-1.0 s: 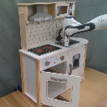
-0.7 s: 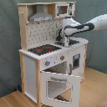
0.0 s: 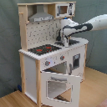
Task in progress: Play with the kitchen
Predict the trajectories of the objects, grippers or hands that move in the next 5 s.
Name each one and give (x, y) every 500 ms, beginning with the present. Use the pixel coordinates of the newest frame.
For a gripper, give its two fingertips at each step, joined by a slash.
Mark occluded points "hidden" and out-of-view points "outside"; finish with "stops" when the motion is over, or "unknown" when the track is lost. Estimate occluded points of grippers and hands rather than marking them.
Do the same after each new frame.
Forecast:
small silver pot: (63, 45) (63, 45) (62, 43) (61, 41) (60, 40) (58, 39) (54, 40) (51, 40) (48, 39) (46, 38) (44, 39)
gripper: (63, 45)/(65, 49) (64, 47)/(64, 47) (64, 45)/(64, 45) (64, 43)/(64, 43) (63, 41)/(63, 41) (61, 41)/(61, 41) (57, 42)/(57, 42) (54, 43)/(54, 43) (51, 41)/(51, 41) (50, 41)/(50, 41) (48, 42)/(48, 42)

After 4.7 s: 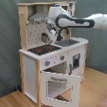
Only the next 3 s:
small silver pot: (46, 38) (44, 40) (42, 42) (41, 43) (42, 43) (42, 44) (39, 47)
gripper: (49, 41)/(49, 41) (48, 42)/(48, 42) (46, 44)/(46, 44) (45, 45)/(45, 45) (46, 44)/(46, 44) (45, 46)/(45, 46) (43, 49)/(43, 49)

